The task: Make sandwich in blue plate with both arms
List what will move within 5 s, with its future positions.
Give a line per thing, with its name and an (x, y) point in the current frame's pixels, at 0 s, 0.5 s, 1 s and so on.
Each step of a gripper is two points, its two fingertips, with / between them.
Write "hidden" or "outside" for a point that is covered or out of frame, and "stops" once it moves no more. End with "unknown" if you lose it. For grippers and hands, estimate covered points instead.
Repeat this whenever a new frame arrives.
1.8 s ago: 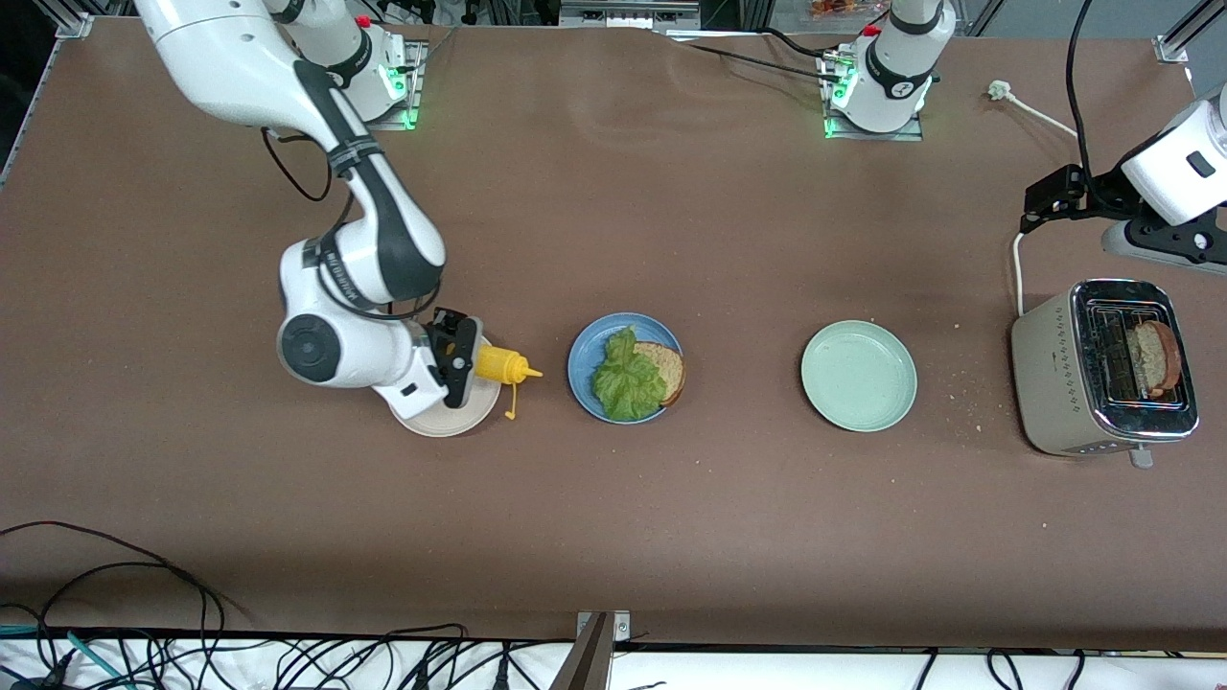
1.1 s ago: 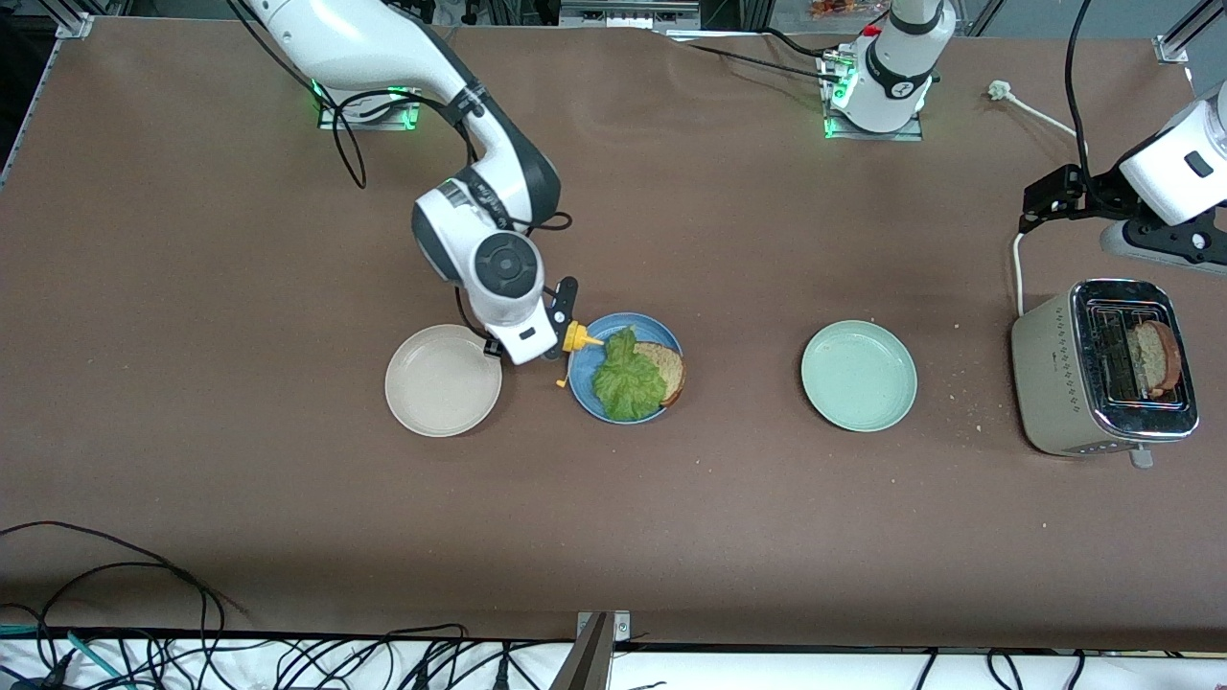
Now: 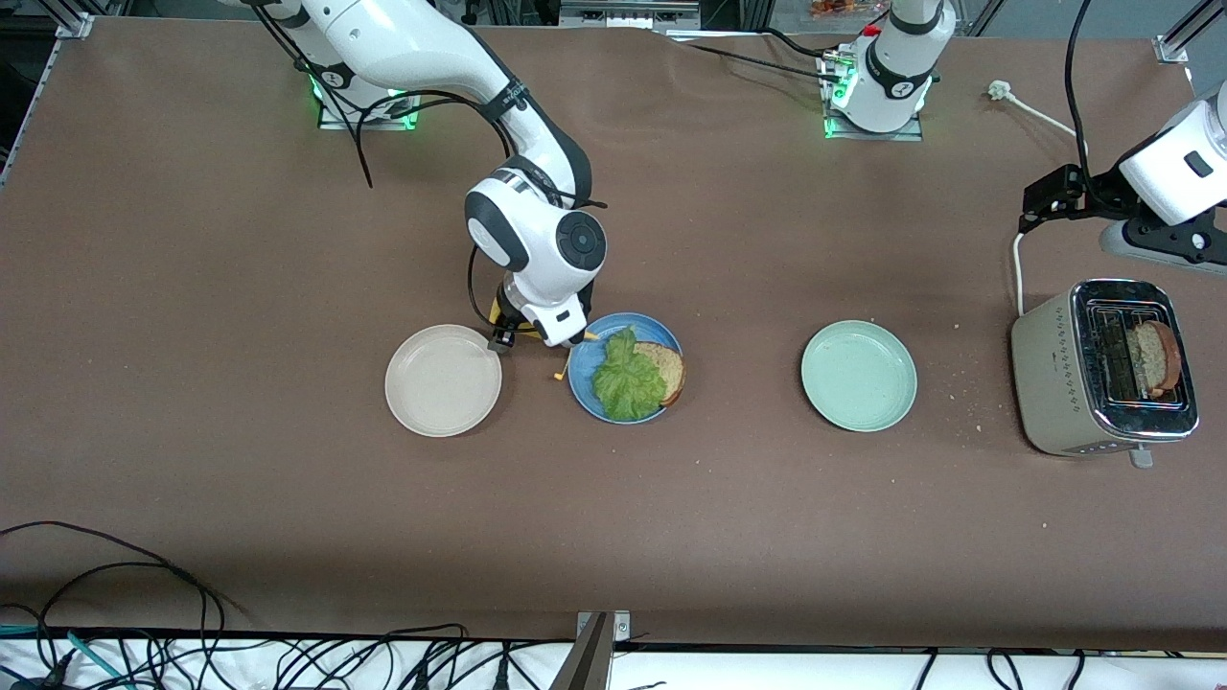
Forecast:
yellow mustard bottle: (531, 324) (532, 326) (538, 345) (474, 353) (410, 362) (328, 356) (324, 355) (334, 361) (344, 363) stops
robot's right gripper: (494, 324)/(495, 322) (494, 324)/(494, 323) (482, 338)/(482, 336) (467, 355)/(467, 353) (404, 358)/(404, 355) (346, 360)/(346, 358) (363, 360)/(362, 358) (375, 371)/(375, 369) (394, 375)/(394, 374) (394, 375)/(394, 374) (389, 386)/(387, 366)

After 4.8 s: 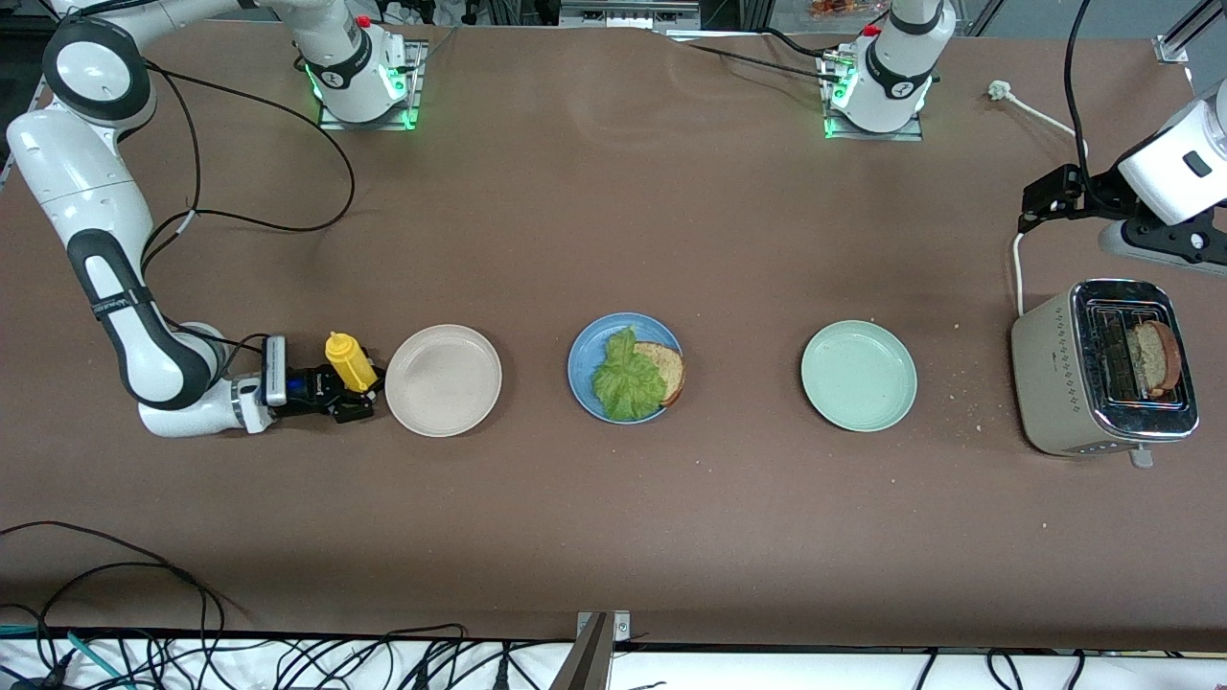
robot's left gripper: (1024, 225)/(1099, 242) (1024, 225)/(1099, 242) (1024, 225)/(1099, 242) (1024, 224)/(1099, 242) (1024, 224)/(1099, 242) (1024, 220)/(1099, 237) (1090, 252)/(1159, 257) (1118, 289)/(1186, 295) (1133, 337)/(1200, 347) (1132, 352)/(1178, 359) (1156, 358)/(1164, 360)
robot's right gripper: (392, 379)/(391, 371) (378, 401)/(376, 361) (372, 404)/(371, 361) (341, 401)/(339, 357) (297, 397)/(293, 350) (272, 396)/(264, 343) (262, 394)/(258, 336) (236, 386)/(251, 327) (220, 362)/(261, 312) (200, 310)/(261, 274) (160, 272)/(229, 244)

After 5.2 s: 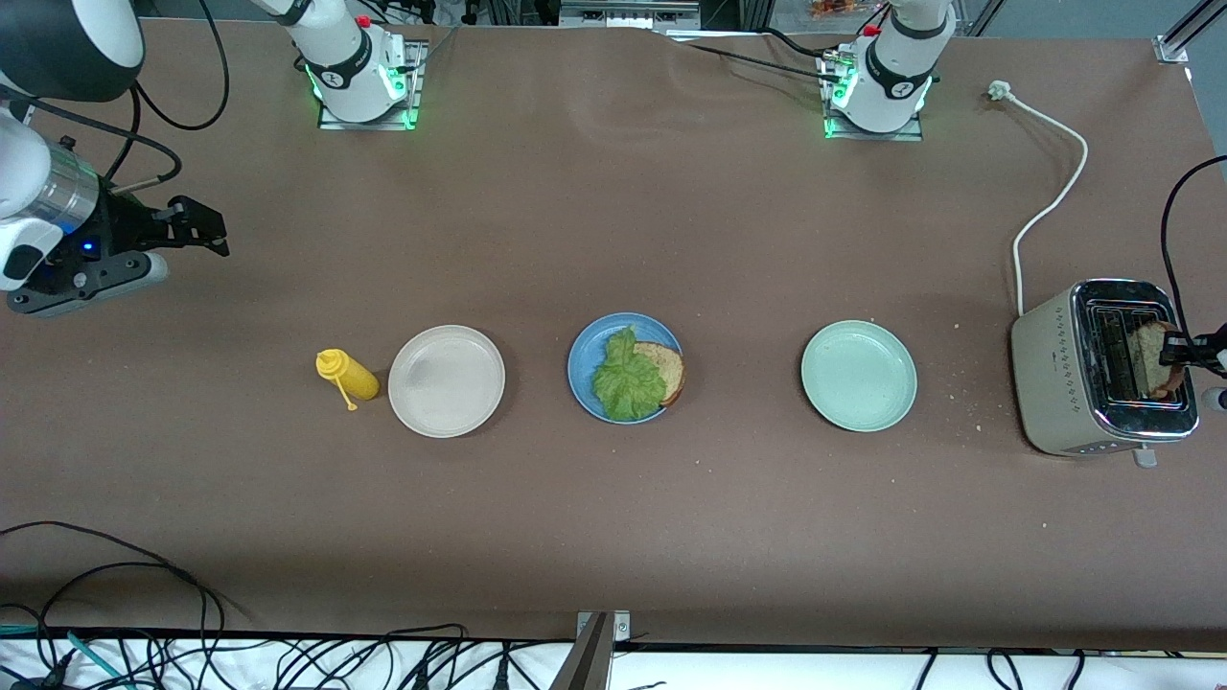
slice of brown bread: (1154, 358) (1160, 334) (1006, 305) (867, 318) (733, 337) (625, 353) stops
robot's left gripper: (1162, 359)/(1171, 361) (1194, 323)/(1200, 324) (1049, 289)/(1055, 292) (787, 274)/(790, 278) (664, 321)/(666, 322) (644, 351)/(648, 354) (670, 365)/(692, 386) (771, 364)/(806, 398) (894, 301)/(954, 333) (975, 249)/(1050, 272) (989, 232)/(1064, 252)
robot's right gripper: (148, 272)/(221, 250) (148, 266)/(223, 246) (139, 251)/(214, 231) (100, 241)/(180, 222) (74, 238)/(159, 219) (74, 240)/(159, 222) (63, 239)/(149, 222) (57, 241)/(143, 224) (47, 242)/(134, 227) (53, 239)/(139, 231) (67, 234)/(151, 229)

